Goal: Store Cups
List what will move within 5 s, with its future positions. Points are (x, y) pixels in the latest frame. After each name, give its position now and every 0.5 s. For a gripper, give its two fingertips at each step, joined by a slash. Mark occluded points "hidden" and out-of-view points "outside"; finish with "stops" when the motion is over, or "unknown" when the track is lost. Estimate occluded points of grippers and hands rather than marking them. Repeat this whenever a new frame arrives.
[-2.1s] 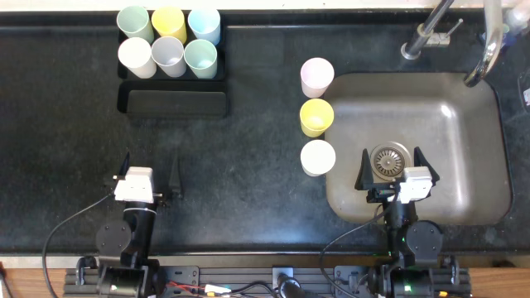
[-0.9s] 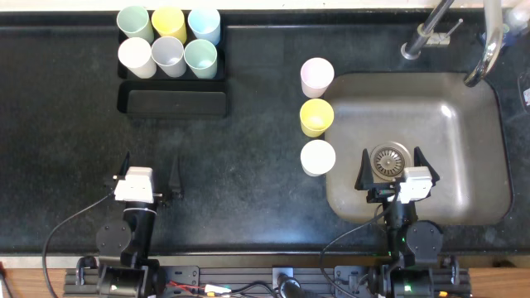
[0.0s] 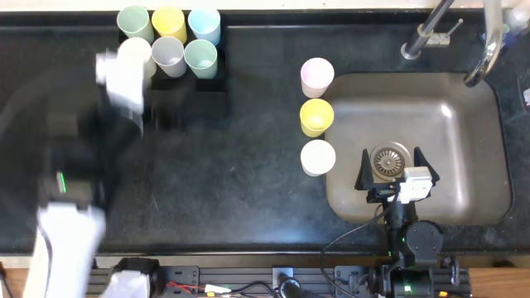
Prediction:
pink cup: (317, 77) (317, 77) (317, 77) (317, 77) (269, 67) (220, 58) (140, 77) (123, 80) (128, 81) (133, 89) (134, 90)
robot's left gripper: (144, 71)/(190, 84) (262, 36)/(302, 32) (275, 72)/(315, 63) (272, 84)/(309, 73) (290, 69)/(291, 69) (239, 64)/(239, 64) (120, 89)/(120, 89) (105, 94)/(105, 93) (112, 94)/(112, 93) (119, 103)/(119, 103) (120, 105)/(120, 104)

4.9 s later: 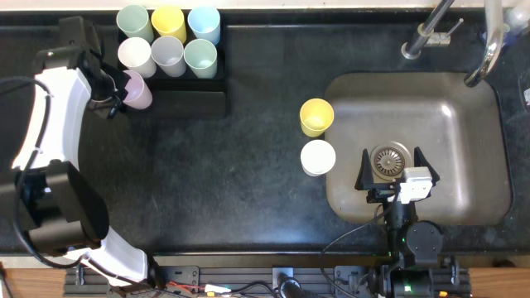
yellow cup: (316, 118) (316, 118) (316, 118) (316, 118) (316, 118) (316, 118) (310, 114) (277, 94) (161, 83) (163, 85) (166, 89)
robot's left gripper: (119, 102)/(119, 102) (113, 124)/(130, 93) (124, 95)/(149, 60) (274, 116)/(315, 106) (283, 123)/(323, 111) (273, 129)/(311, 115) (285, 126)/(297, 121) (259, 101)/(260, 101) (149, 97)/(149, 96) (152, 100)/(152, 99) (155, 102)/(156, 102)

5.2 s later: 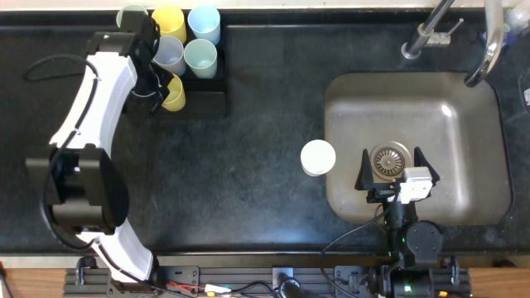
robot's left gripper: (157, 104)/(158, 103) (149, 122)/(169, 90) (109, 120)/(138, 80) (106, 125)/(155, 122) (126, 151)/(172, 156) (131, 152)/(176, 157) stops
robot's right gripper: (367, 150)/(414, 147) (367, 150)/(414, 147) (367, 150)/(414, 147) (367, 150)/(414, 147) (367, 150)/(414, 147) (367, 150)/(414, 147) (367, 150)/(414, 147) (367, 150)/(413, 147) (364, 166)/(411, 158) (348, 159)/(391, 143) (329, 162)/(364, 143)

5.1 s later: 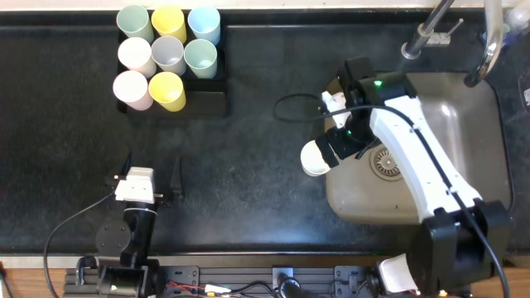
white cup: (318, 158) (319, 157) (310, 136) (276, 120) (236, 106) (205, 96) stops
robot's right gripper: (328, 161)/(363, 141) (327, 155)/(359, 137) (332, 143)/(332, 143) (252, 62)/(252, 62) (216, 95)/(216, 95) (221, 86)/(221, 86) (222, 81)/(222, 81) (224, 86)/(224, 86) (225, 92)/(225, 92) (210, 103)/(236, 74) (227, 58)/(265, 38)

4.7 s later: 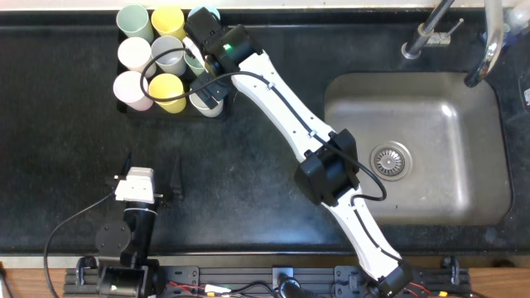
robot's right gripper: (212, 94)/(240, 68) (311, 11)/(362, 4) (388, 91)/(440, 98) (369, 130)/(416, 136) (376, 153)/(421, 160) (387, 170)/(431, 180) (350, 172)/(391, 166) (347, 172)/(388, 166) (358, 153)/(404, 146) (369, 151)/(416, 148) (369, 151)/(415, 148)

